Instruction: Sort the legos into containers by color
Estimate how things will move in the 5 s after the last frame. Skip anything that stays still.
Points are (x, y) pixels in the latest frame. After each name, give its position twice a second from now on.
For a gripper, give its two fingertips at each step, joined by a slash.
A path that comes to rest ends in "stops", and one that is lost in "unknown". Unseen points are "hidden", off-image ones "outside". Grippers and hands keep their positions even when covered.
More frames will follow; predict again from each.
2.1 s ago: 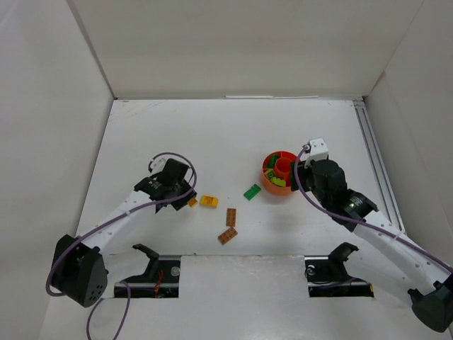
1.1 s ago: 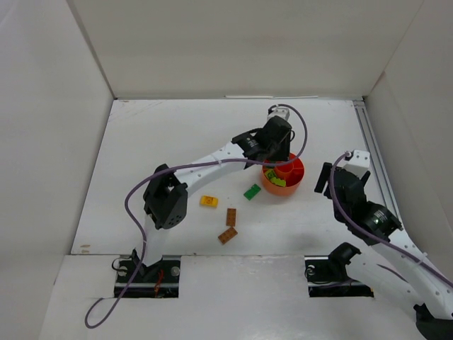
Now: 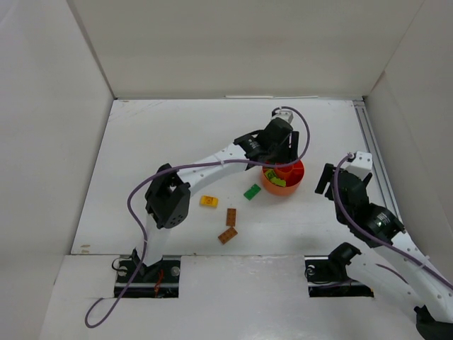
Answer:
robot's left gripper: (280, 156)/(296, 158) (202, 172)/(227, 164) (184, 196)/(206, 185) (180, 194)/(204, 184) (184, 190)/(210, 183) (184, 188)/(211, 183) (185, 187)/(212, 182) (184, 174)/(209, 166) (182, 167)/(207, 159) (186, 169)/(210, 161) (186, 169)/(210, 161)
robot's right gripper: (323, 176)/(346, 181) (278, 186)/(301, 181) (238, 195)/(262, 195) (226, 192)/(248, 197) (242, 186)/(262, 194) (247, 185)/(259, 190) (246, 182)/(254, 184) (259, 142)/(267, 143) (276, 137)/(284, 137) (275, 143)/(283, 143) (275, 146)/(283, 146)

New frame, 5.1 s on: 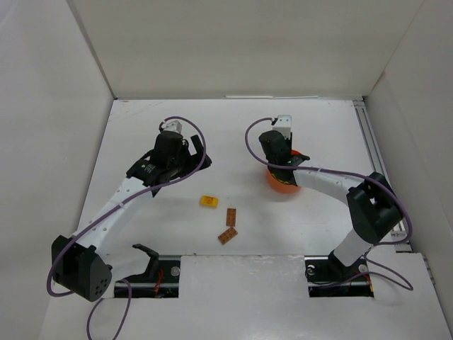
robot's left gripper: (186, 169)/(210, 161) (187, 169)/(210, 161) (186, 190)/(209, 179) (182, 210)/(203, 196) (182, 210)/(202, 196) (181, 212)/(201, 198) (180, 211)/(200, 197) (185, 206)/(206, 194) (197, 187)/(218, 176) stops
robot's right gripper: (275, 146)/(284, 147) (276, 141)/(289, 142) (245, 170)/(261, 164) (230, 212)/(245, 202) (221, 217)/(235, 207) (223, 220)/(234, 213) (228, 215)/(235, 211) (257, 164)/(265, 161) (291, 138)/(300, 137) (287, 143)/(295, 141) (286, 146)/(294, 144)

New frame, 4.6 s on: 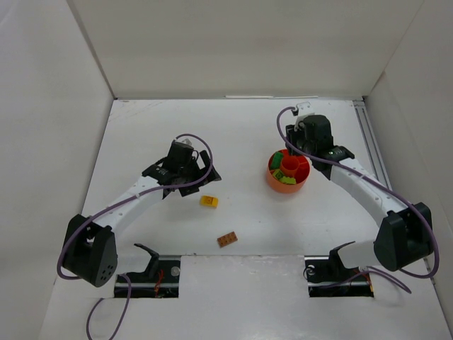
robot's left gripper: (199, 188)/(220, 178) (199, 188)/(220, 177) (199, 188)/(220, 177) (200, 185)/(221, 174) (200, 183)/(222, 172) (201, 179)/(222, 169) stops
robot's right gripper: (287, 143)/(295, 141) (286, 147)/(293, 145) (284, 149)/(292, 147) (284, 150)/(292, 147) (284, 148)/(291, 145) (284, 138)/(292, 135) (285, 137)/(293, 135) (284, 147)/(291, 144) (284, 155)/(292, 153) (286, 155)/(294, 153) (288, 152)/(296, 150)

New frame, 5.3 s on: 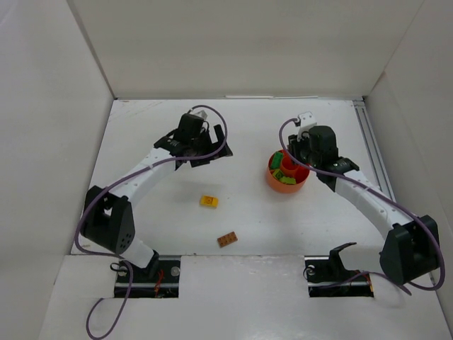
robot's left gripper: (209, 161)/(231, 154) (214, 149)/(236, 145) (214, 149)/(236, 146) (214, 149)/(236, 146) (214, 149)/(236, 145) (214, 149)/(236, 145) (214, 149)/(236, 145) (214, 149)/(236, 145) (212, 150)/(234, 146) (210, 152)/(233, 148) (210, 153)/(232, 149)
robot's right gripper: (289, 151)/(296, 149) (284, 152)/(291, 149) (283, 149)/(290, 146) (285, 129)/(293, 126) (277, 134)/(285, 131) (270, 138)/(278, 134) (268, 139)/(275, 135) (280, 137)/(287, 134) (282, 140)/(289, 137) (289, 138)/(296, 136) (288, 145)/(297, 143)

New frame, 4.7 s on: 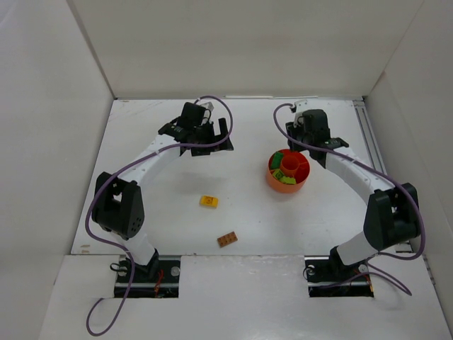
robot's left gripper: (210, 152)/(232, 148) (210, 153)/(232, 149) (207, 160)/(230, 155) (181, 192)/(203, 179) (173, 199)/(194, 184) (172, 199)/(194, 184) (180, 193)/(202, 180) (185, 187)/(208, 176) (189, 184)/(211, 174) (189, 184)/(211, 174) (192, 190)/(214, 181)
robot's right gripper: (289, 142)/(296, 139) (290, 146)/(300, 143) (276, 146)/(289, 139) (230, 224)/(234, 205) (229, 245)/(231, 225) (224, 235)/(224, 228) (234, 193)/(237, 187) (282, 147)/(287, 143) (292, 145)/(298, 142) (289, 149)/(298, 145) (293, 143)/(305, 137)

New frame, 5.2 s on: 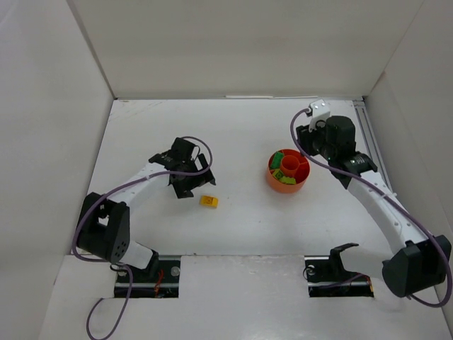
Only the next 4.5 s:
yellow printed lego brick: (209, 201) (209, 201) (209, 201) (214, 198) hidden hidden hidden hidden hidden (289, 169)
robot's left gripper: (193, 195)/(214, 184) (195, 213)/(211, 195) (201, 209)/(211, 193) (210, 202)/(215, 197) (253, 154)/(261, 152) (281, 147)/(288, 148) (293, 152)/(301, 155) (288, 152)/(297, 155) (278, 150)/(298, 157) (240, 133)/(268, 134)
robot's right gripper: (297, 140)/(310, 135) (302, 146)/(317, 141) (302, 146)/(318, 140) (305, 144)/(322, 139) (319, 148)/(339, 145) (336, 155)/(366, 159) stops

